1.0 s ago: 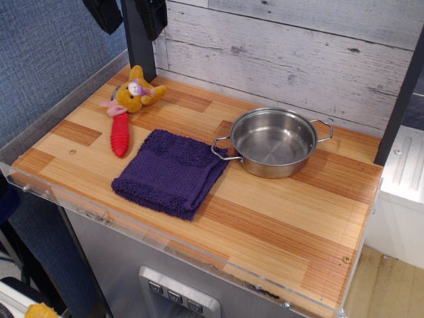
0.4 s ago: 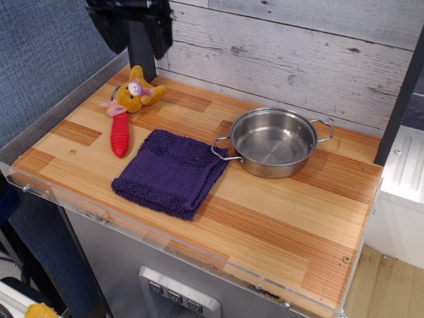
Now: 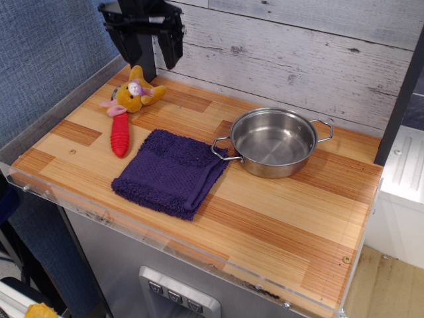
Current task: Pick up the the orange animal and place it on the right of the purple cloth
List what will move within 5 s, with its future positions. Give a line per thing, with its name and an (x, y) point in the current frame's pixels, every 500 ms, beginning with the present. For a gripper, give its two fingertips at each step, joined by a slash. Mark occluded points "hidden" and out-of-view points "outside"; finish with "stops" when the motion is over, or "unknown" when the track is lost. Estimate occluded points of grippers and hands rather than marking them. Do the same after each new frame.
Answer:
orange plush rabbit: (136, 93) (136, 93) (133, 93) (128, 94) (128, 89) (131, 75) (151, 60) (184, 87) (231, 151) (247, 201) (257, 205)
black robot gripper: (132, 64)/(171, 68) (120, 89)/(157, 95) (100, 101)/(136, 107) (102, 105)/(130, 109) (106, 102)/(127, 106) (109, 89)/(130, 92) (124, 77)/(146, 82) (150, 106)/(171, 115) (192, 168)/(211, 182) (207, 213)/(227, 233) (215, 213)/(244, 242)

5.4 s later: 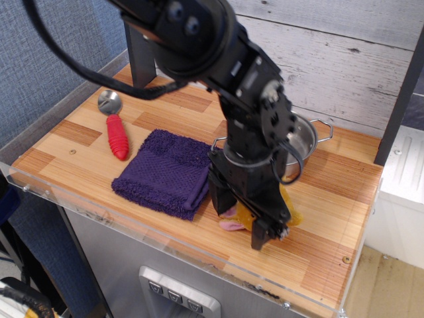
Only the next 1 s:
black robot gripper: (221, 213)/(257, 248) (223, 174)/(266, 203) (195, 131)/(240, 161)

